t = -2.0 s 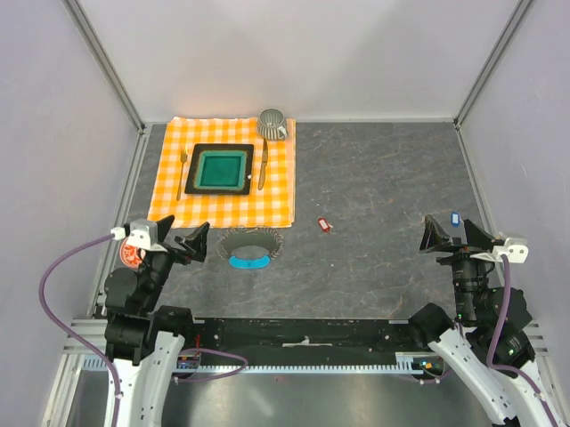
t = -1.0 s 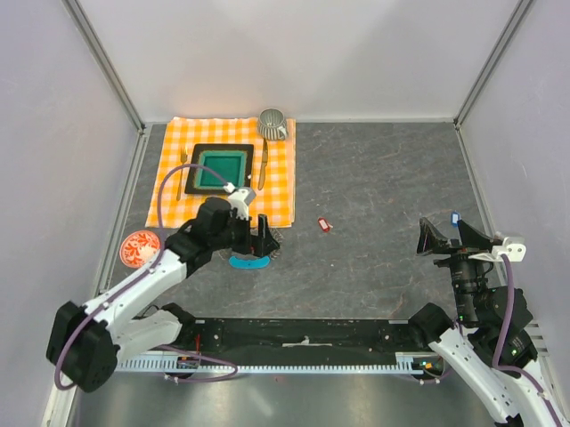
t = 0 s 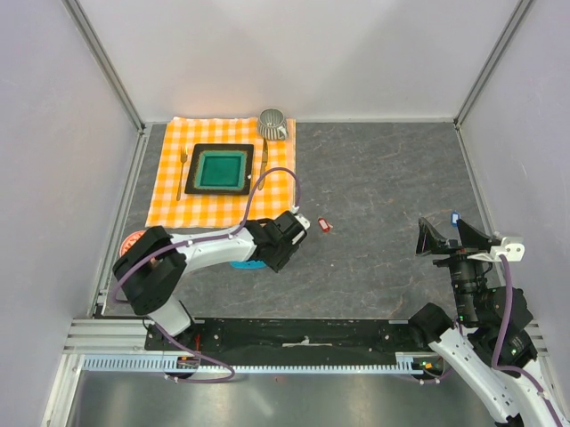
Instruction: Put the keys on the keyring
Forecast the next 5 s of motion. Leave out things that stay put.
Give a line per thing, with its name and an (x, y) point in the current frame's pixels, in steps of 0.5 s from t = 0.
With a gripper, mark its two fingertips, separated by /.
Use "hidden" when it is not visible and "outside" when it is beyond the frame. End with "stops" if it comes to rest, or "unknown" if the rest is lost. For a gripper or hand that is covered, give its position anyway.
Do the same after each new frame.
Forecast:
robot's left gripper: (264, 252)/(277, 263) (271, 244)/(279, 251) (273, 238)/(282, 246) (267, 246)/(273, 249) (274, 249)/(277, 250) (270, 248)/(275, 249) (273, 249)/(273, 250) stops

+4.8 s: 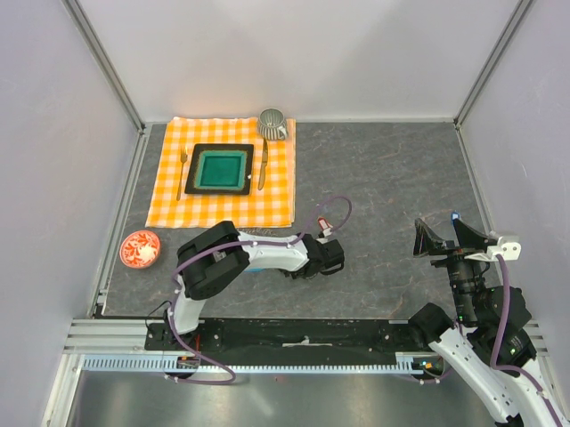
large metal keyring with blue handle: (249, 249) (249, 249) (248, 249) (249, 249) (250, 249) (248, 256) (247, 265) stops
robot's left gripper: (271, 254)/(271, 254) (272, 247)/(276, 254) (264, 249)/(273, 254) (269, 251)/(275, 253) (270, 251)/(273, 252) (271, 254)/(271, 254) (270, 259)/(270, 259) (272, 267)/(272, 267) (277, 258)/(277, 258) (274, 256)/(280, 261) (264, 258)/(273, 262)
robot's right gripper: (419, 218)/(454, 218) (419, 219)/(454, 217) (419, 219)/(454, 217) (419, 219)/(454, 217) (417, 219)/(453, 217) (407, 220)/(442, 215) (328, 245)/(350, 230) (319, 264)/(336, 256) (336, 247)/(357, 239) (339, 250)/(362, 241) (340, 249)/(364, 239)

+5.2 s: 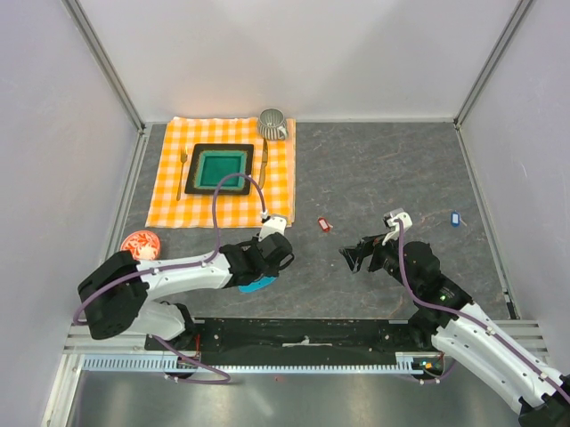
robot's left gripper: (268, 260)/(275, 262) (276, 260)/(281, 261) (275, 262)/(278, 263) (273, 263)/(273, 263) (274, 263)/(274, 263) (284, 261)/(284, 261) (284, 267)/(284, 267) (270, 252)/(270, 252) (286, 263)/(286, 263) (280, 259)/(280, 259) (274, 260)/(276, 261)

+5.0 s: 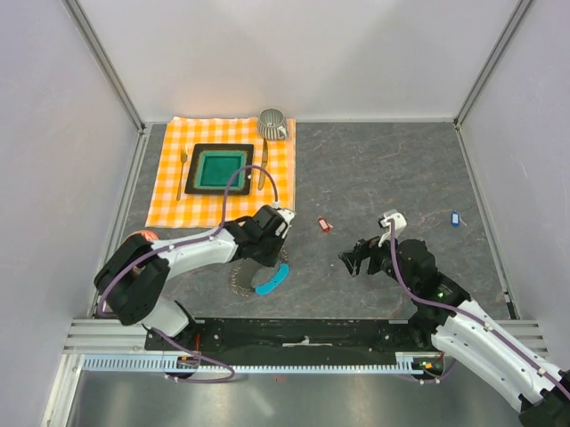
large metal keyring with blue handle: (260, 268) (260, 268) (260, 268) (260, 268) (262, 268) (270, 254) (273, 260) (284, 270) (285, 271) (289, 269) (292, 265)
robot's left gripper: (273, 260)/(275, 261) (253, 238)/(271, 243) (225, 239)/(251, 243) (212, 240)/(239, 243) (219, 239)/(244, 243) (244, 237)/(264, 243) (267, 236)/(279, 249) (284, 245)/(289, 254) (281, 237)/(291, 258) (285, 235)/(294, 260) (294, 239)/(298, 256)
robot's right gripper: (340, 254)/(363, 243) (314, 268)/(331, 256) (286, 266)/(293, 260) (286, 259)/(290, 256) (291, 258)/(291, 258) (288, 238)/(288, 238) (284, 240)/(284, 240) (290, 247)/(290, 247) (291, 251)/(291, 251) (297, 244)/(297, 244) (299, 242)/(299, 242)

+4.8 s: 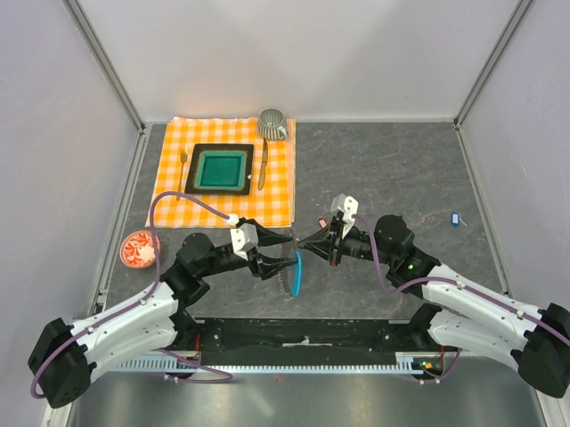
large metal keyring with blue handle: (291, 265) (294, 264) (294, 267) (295, 269) (293, 271) (296, 270) (296, 268) (296, 266) (296, 265) (298, 273) (301, 276)
robot's left gripper: (292, 239)/(297, 259) (296, 242)/(297, 245) (297, 244)/(297, 245) (301, 253)/(301, 253) (300, 253)/(301, 256) (300, 252)/(301, 258) (300, 253)/(300, 254) (300, 252)/(300, 252) (298, 249)/(298, 249) (299, 253)/(299, 253) (300, 257)/(300, 257)
robot's right gripper: (298, 243)/(298, 243) (299, 242)/(299, 242) (299, 245)/(299, 245) (299, 253)/(299, 253) (300, 253)/(300, 253) (301, 252)/(301, 252) (302, 252)/(302, 252) (303, 251)/(303, 251) (306, 251)/(316, 230) (302, 257)/(307, 243) (302, 257)/(305, 248)

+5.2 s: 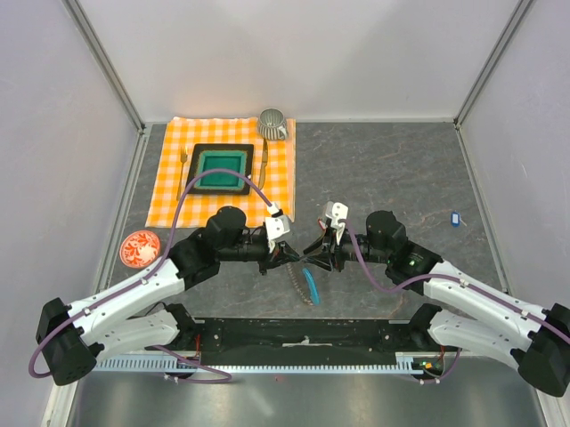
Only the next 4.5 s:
large metal keyring with blue handle: (302, 278) (300, 274) (300, 271) (302, 270) (302, 279) (295, 279) (290, 275) stops
robot's left gripper: (300, 258)/(300, 258) (301, 256)/(301, 256) (301, 255)/(301, 256) (302, 256)/(302, 256) (294, 262)/(294, 262) (286, 262)/(286, 262) (284, 256)/(284, 256) stops
robot's right gripper: (302, 257)/(304, 251) (302, 257)/(302, 257) (304, 256)/(304, 256) (305, 256)/(305, 256) (300, 262)/(307, 244) (308, 231)/(331, 216) (325, 220)/(343, 212) (320, 215)/(328, 211) (319, 214)/(325, 211) (320, 216)/(324, 214)

